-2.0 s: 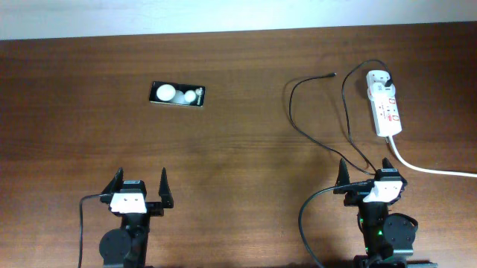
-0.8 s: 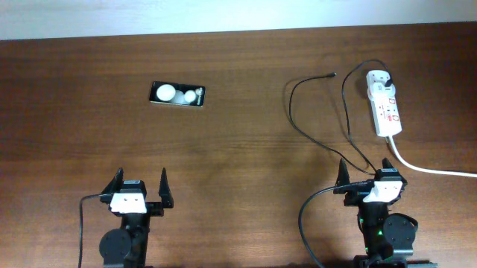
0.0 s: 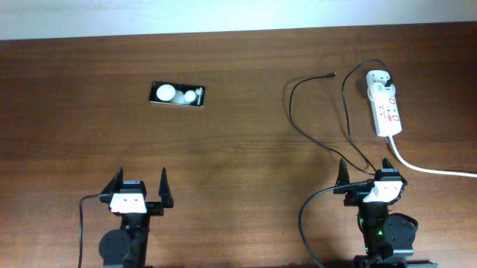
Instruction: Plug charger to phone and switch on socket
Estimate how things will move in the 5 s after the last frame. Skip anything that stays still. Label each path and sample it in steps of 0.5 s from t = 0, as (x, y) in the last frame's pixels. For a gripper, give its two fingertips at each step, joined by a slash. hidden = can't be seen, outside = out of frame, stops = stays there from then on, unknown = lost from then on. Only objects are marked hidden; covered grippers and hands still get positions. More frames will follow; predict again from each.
robot's left gripper: (122, 170)/(163, 169) (109, 169)/(154, 169) (121, 137)/(163, 136) (147, 148)/(181, 130) (154, 111)/(180, 85) (168, 104)/(186, 76) (170, 104)/(185, 78) (170, 103)/(186, 77) (170, 103)/(190, 81) (169, 110)/(187, 92) (167, 117)/(187, 96)

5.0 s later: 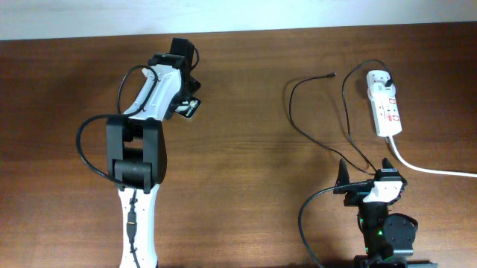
black smartphone: (177, 99) (176, 106) (176, 109) (175, 110) (174, 110) (173, 111) (172, 111) (170, 112) (165, 115) (160, 102) (154, 79)
robot's left gripper: (167, 117)/(187, 96) (172, 120)/(187, 105) (171, 124)/(190, 110) (165, 127)/(190, 110) (165, 125)/(189, 107) (165, 124)/(188, 105) (165, 122)/(181, 107) (163, 124)/(180, 110) (155, 122)/(174, 109) (148, 107)/(169, 93) (143, 85)/(168, 69)

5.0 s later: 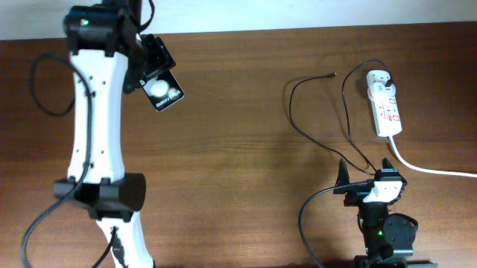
black smartphone: (154, 79) (152, 82) (159, 139) (189, 158) (211, 156) (220, 153) (222, 153) (222, 153) (222, 153) (223, 152) (224, 148)
robot's left gripper: (143, 85)/(168, 69) (131, 92)/(164, 76) (146, 144)/(175, 129) (177, 166)/(200, 150) (202, 164)/(220, 146) (213, 162)/(226, 140) (215, 162)/(227, 140) (215, 162)/(227, 140) (215, 162)/(227, 140) (216, 162)/(228, 139) (216, 158)/(228, 136)
robot's right gripper: (343, 160)/(383, 160) (343, 160)/(383, 160) (343, 160)/(383, 160) (343, 160)/(383, 160) (343, 160)/(383, 160) (343, 160)/(383, 160) (343, 160)/(383, 160) (343, 160)/(383, 160) (343, 160)/(383, 160) (342, 160)/(383, 160) (315, 172)/(330, 169)

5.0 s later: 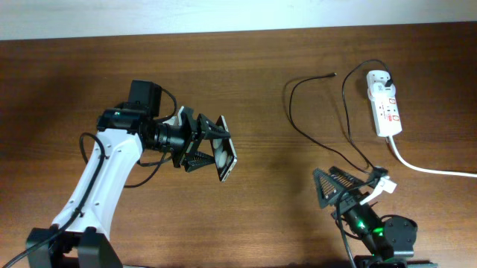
black smartphone: (224, 148) (224, 139) (223, 136) (221, 133) (218, 127) (218, 126) (225, 126) (231, 126) (231, 126) (227, 130) (230, 136)
robot's left gripper: (216, 158)/(228, 136) (216, 148)/(228, 128) (216, 145)/(227, 125) (214, 144)/(226, 123) (212, 137)/(222, 114) (210, 135)/(220, 113) (218, 138)/(230, 116) (225, 136)/(238, 115) (225, 136)/(238, 115) (189, 135)/(209, 111) (123, 213)/(151, 190)
robot's right gripper: (315, 172)/(330, 169) (302, 190)/(311, 180) (303, 172)/(321, 169) (264, 169)/(289, 159) (218, 151)/(242, 137) (217, 135)/(235, 130) (221, 130)/(232, 128) (225, 133)/(233, 132) (232, 132)/(233, 132) (224, 138)/(225, 138) (235, 143)/(235, 143)

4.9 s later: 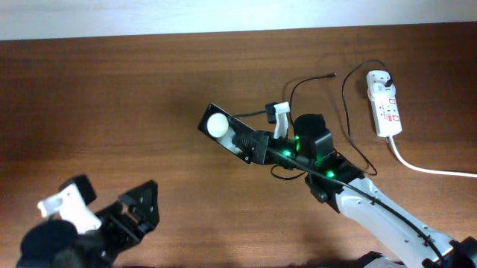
black smartphone: (230, 134) (228, 145) (227, 148) (225, 151) (225, 152) (224, 153) (222, 153) (211, 153) (194, 153) (198, 172) (208, 182)
robot's left gripper: (123, 202)/(155, 182) (178, 198)/(182, 169) (195, 168)/(192, 142) (216, 155)/(216, 138) (214, 150)/(213, 139) (216, 149)/(216, 143) (219, 144)/(219, 144) (199, 137)/(199, 136) (191, 143)/(192, 142) (197, 164)/(197, 163) (212, 171)/(212, 170)
robot's right gripper: (235, 139)/(235, 139) (234, 148)/(234, 149) (231, 153)/(231, 154) (227, 155)/(227, 155) (227, 155)/(227, 156) (227, 155)/(227, 156) (227, 153)/(229, 156) (227, 152)/(230, 158) (235, 157)/(249, 168) (265, 169)/(295, 184) (297, 133)/(329, 149)

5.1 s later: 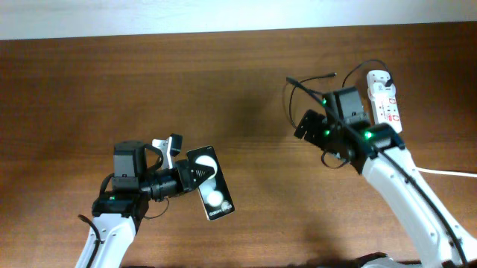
black smartphone: (210, 183) (209, 182) (208, 181) (208, 181) (208, 181) (208, 181) (208, 181) (208, 181) (209, 180) (216, 159) (217, 141)
black charger cable: (339, 119) (339, 119) (339, 119) (340, 120) (342, 123) (343, 130) (343, 132) (344, 132) (349, 138) (356, 138) (338, 158)
robot's left gripper: (212, 171)/(212, 170) (210, 169)/(210, 169) (209, 169)/(209, 168) (209, 169)/(209, 169) (208, 169)/(209, 169) (208, 169)/(209, 169) (208, 169)/(209, 169) (208, 169)/(209, 169) (210, 171)/(210, 170) (217, 146)/(217, 146) (217, 128)/(217, 128)
robot's right gripper: (302, 125)/(333, 142) (300, 80)/(327, 95) (309, 64)/(331, 79) (316, 74)/(327, 83) (301, 91)/(305, 91) (255, 123)/(273, 117) (266, 113)/(281, 110) (275, 114)/(275, 114) (285, 118)/(285, 118) (314, 131)/(314, 130) (274, 191)/(274, 191)

